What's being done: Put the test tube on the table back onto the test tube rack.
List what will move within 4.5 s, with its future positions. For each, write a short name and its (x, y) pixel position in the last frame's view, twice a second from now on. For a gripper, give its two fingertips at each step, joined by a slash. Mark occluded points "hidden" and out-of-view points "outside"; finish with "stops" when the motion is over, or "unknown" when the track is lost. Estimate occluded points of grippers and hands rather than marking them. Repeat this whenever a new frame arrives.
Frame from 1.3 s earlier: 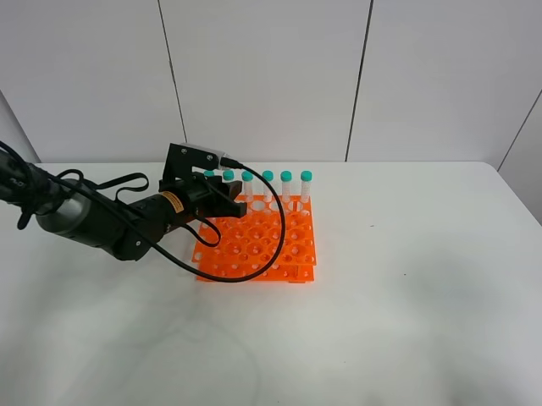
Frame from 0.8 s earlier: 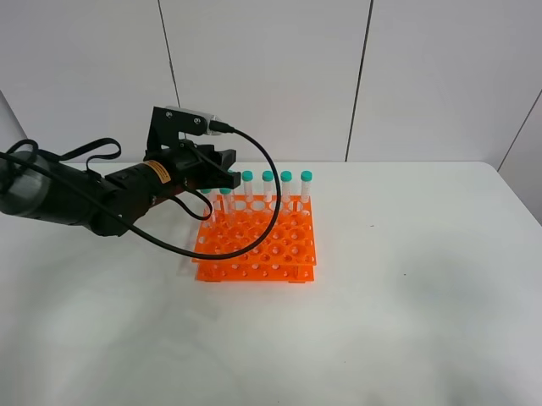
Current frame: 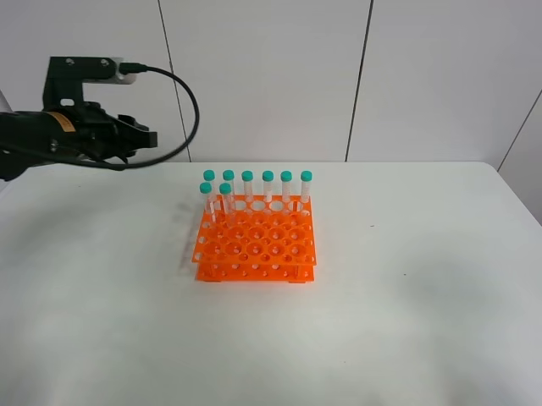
black robot gripper: (156, 140)/(148, 130) (106, 198)/(102, 182) (92, 229)/(87, 215) (43, 228)/(39, 215) outside outside outside outside outside outside

